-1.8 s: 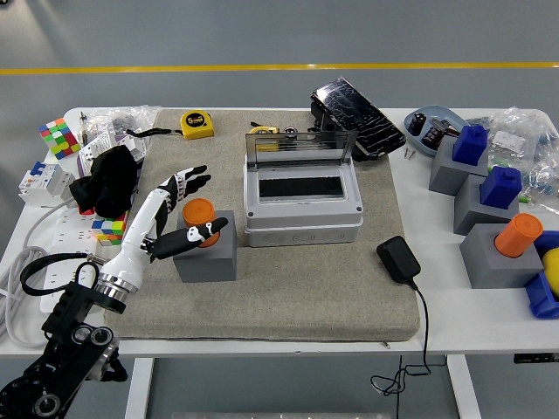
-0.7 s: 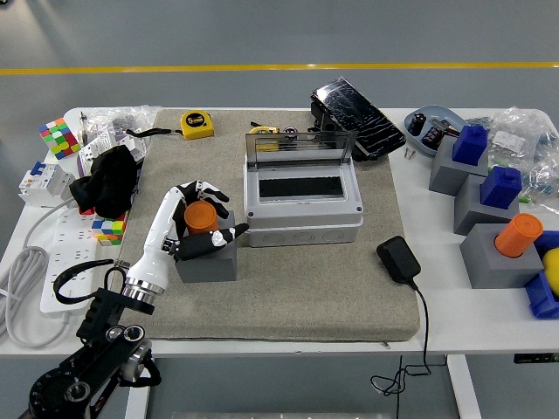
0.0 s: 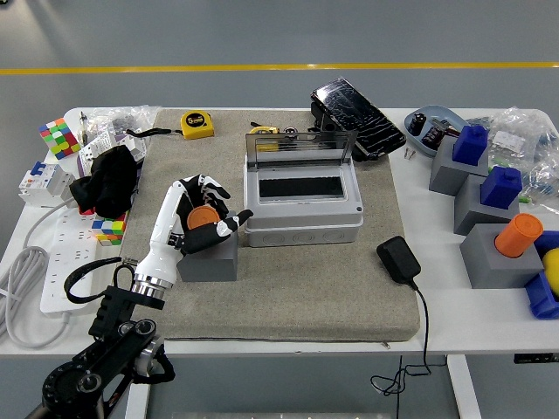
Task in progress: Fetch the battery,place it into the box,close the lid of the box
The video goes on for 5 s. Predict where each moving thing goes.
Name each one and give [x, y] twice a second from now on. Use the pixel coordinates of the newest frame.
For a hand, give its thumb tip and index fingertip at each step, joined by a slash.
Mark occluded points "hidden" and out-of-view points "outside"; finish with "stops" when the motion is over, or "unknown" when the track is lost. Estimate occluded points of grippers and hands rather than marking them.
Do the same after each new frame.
orange cylindrical battery: [204, 225] [204, 226] [202, 227] [204, 225] [210, 220] [234, 196] [289, 192] [286, 190] [284, 188] [274, 196] [278, 191]
white and black robot hand: [252, 212]/[229, 196] [252, 211]/[229, 197] [248, 207]/[226, 195] [251, 204]/[218, 208] [261, 204]/[227, 206] [288, 192]/[258, 181] [335, 203]/[318, 179] [330, 200]/[314, 178] [326, 197]/[310, 178] [331, 207]/[319, 178] [341, 203]/[328, 175]

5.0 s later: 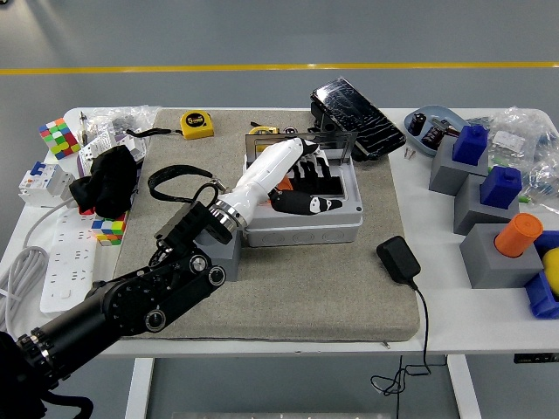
orange cylindrical battery: [278, 191] [277, 189] [277, 189] [286, 189] [299, 192] [308, 195] stops
transparent hinged box lid: [300, 148] [300, 148] [300, 148] [300, 148] [300, 148] [300, 148] [301, 149] [301, 159] [301, 182] stops
white and black robot hand: [341, 203]/[328, 175] [346, 194]/[327, 170] [316, 207]/[299, 179] [301, 222]/[287, 190] [333, 195]/[319, 158] [354, 174]/[343, 131] [339, 176]/[333, 127] [347, 195]/[337, 143] [364, 221]/[353, 171] [318, 173]/[305, 123] [223, 141]/[204, 100]

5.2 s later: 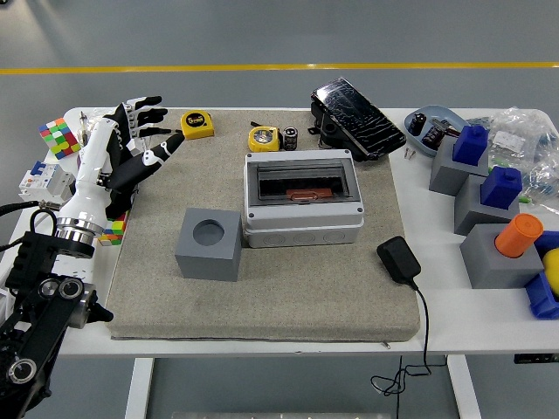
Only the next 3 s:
white and black robot hand: [183, 135]/[161, 99] [174, 137]/[150, 103] [174, 142]/[150, 109] [176, 145]/[150, 111] [177, 140]/[151, 107] stops

